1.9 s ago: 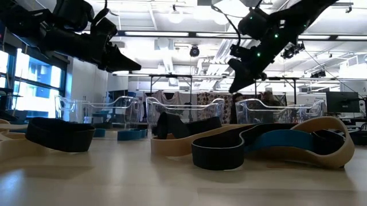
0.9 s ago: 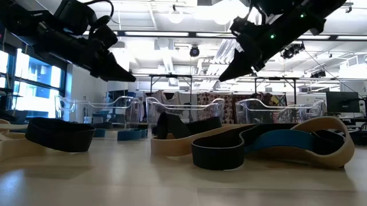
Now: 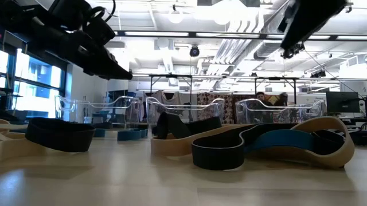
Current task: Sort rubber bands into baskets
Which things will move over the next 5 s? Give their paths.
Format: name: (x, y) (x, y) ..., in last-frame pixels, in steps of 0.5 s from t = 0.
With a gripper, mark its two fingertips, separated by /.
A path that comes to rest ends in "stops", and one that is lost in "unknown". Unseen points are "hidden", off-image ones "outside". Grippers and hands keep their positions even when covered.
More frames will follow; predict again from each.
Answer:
black rubber band: hidden hidden hidden hidden hidden hidden (300, 80) (268, 71) (227, 61) (187, 51) (179, 48)
robot's left gripper: (133, 78)/(133, 78) (134, 76)/(134, 76) (134, 76)/(134, 76) (134, 76)/(134, 76) (134, 76)/(134, 76) (134, 76)/(134, 76) (134, 75)/(134, 75) (138, 63)/(136, 62) (140, 50)/(140, 49) (161, 43)/(162, 45) (171, 42)/(173, 44)
robot's right gripper: (287, 45)/(287, 45) (303, 43)/(296, 51) (343, 55)/(326, 66) outside outside outside (301, 77)/(301, 77) (225, 64)/(225, 64) (197, 50)/(197, 50) (184, 47)/(184, 47) (183, 43)/(183, 43)

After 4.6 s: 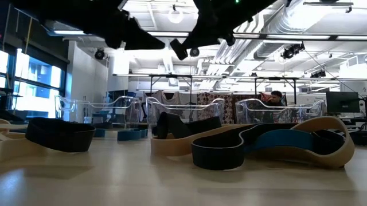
black rubber band: (179, 49) (179, 47) (177, 47) (167, 53) (158, 60) (136, 79) (114, 99) (110, 113) (109, 121) (112, 122) (113, 122)
robot's left gripper: (165, 45)/(166, 47) (170, 40)/(173, 42) (172, 37)/(175, 39) (173, 38)/(173, 38) (161, 54)/(161, 54) (122, 72)/(122, 72) (113, 100)/(113, 100) (105, 118)/(105, 118) (110, 106)/(112, 106) (111, 103)/(112, 103) (131, 83)/(131, 83)
robot's right gripper: (184, 46)/(184, 46) (182, 43)/(182, 43) (181, 41)/(181, 41) (181, 42)/(181, 42) (183, 44)/(190, 46) (189, 50)/(194, 52) (189, 50)/(195, 52) (190, 51)/(195, 53) (190, 52)/(195, 53) (190, 52)/(195, 54) (196, 60)/(201, 60)

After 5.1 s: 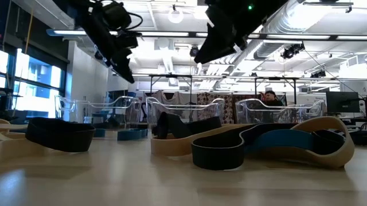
robot's left gripper: (134, 83)/(134, 83) (123, 74)/(123, 74) (78, 65)/(78, 65) (58, 89)/(54, 87) (46, 112)/(38, 111) (36, 129)/(27, 130) (44, 121)/(36, 123) (47, 120)/(39, 122) (42, 120)/(33, 122) (51, 115)/(42, 117) (47, 124)/(36, 126)
robot's right gripper: (196, 62)/(201, 62) (194, 75)/(199, 78) (194, 76)/(199, 78) (194, 75)/(199, 78) stops

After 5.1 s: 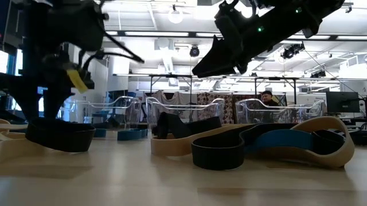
blue rubber band: (22, 126) (24, 118) (30, 100) (35, 100) (62, 96) (102, 89) (150, 68) (179, 48) (190, 35) (194, 42) (210, 60)
tan rubber band: hidden hidden (60, 108) (70, 117) (68, 122) stops
robot's left gripper: (47, 128)/(36, 129) (36, 112)/(36, 112) (50, 81)/(50, 81) (56, 81)/(53, 82) (68, 82)/(67, 82) (123, 61)/(123, 61) (163, 45)/(163, 45) (182, 24)/(182, 24) (191, 5)/(191, 5) (193, 15)/(193, 11) (184, 21)/(185, 14)
robot's right gripper: (194, 73)/(198, 75) (193, 73)/(198, 75) (193, 72)/(197, 75) (193, 73)/(197, 75) (193, 73)/(197, 75) (193, 72)/(196, 75) (183, 53)/(190, 61) (176, 25)/(180, 37) (179, 34)/(179, 35) (183, 35)/(183, 35) (201, 31)/(201, 31)

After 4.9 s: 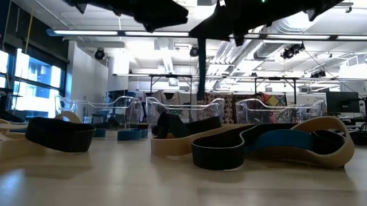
blue rubber band: (202, 62) (234, 55) (253, 85) (263, 101) (271, 112) (273, 117) (273, 120) stops
robot's left gripper: (187, 20)/(188, 14) (176, 29)/(177, 23) (171, 38)/(171, 31) (171, 41)/(171, 36) (171, 43)/(171, 38) (170, 47)/(172, 44) (165, 67)/(166, 66) (164, 71)/(164, 71) (133, 95)/(128, 94) (88, 112)/(76, 109) (58, 118)/(44, 109)
robot's right gripper: (193, 34)/(193, 34) (223, 36)/(223, 36) (250, 71)/(250, 71) (274, 98)/(275, 98) (275, 105)/(280, 105) (269, 101)/(275, 100) (254, 91)/(254, 91) (239, 82)/(239, 82) (227, 64)/(227, 64) stops

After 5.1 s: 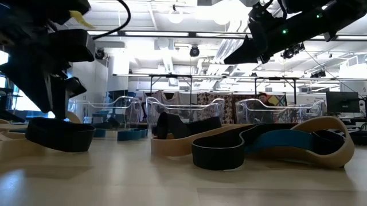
tan rubber band: (23, 129) (23, 129) (23, 129) (23, 129) (23, 129) (27, 127) (45, 111) (84, 81) (136, 58) (158, 74) (177, 89)
robot's left gripper: (63, 118)/(49, 112) (68, 119)/(55, 114) (42, 109)/(20, 101) (54, 109)/(35, 101) (56, 124)/(39, 118) (48, 122)/(43, 120) (70, 85)/(70, 85) (100, 44)/(100, 44) (146, 33)/(146, 33) (174, 48)/(174, 48) (179, 77)/(179, 77)

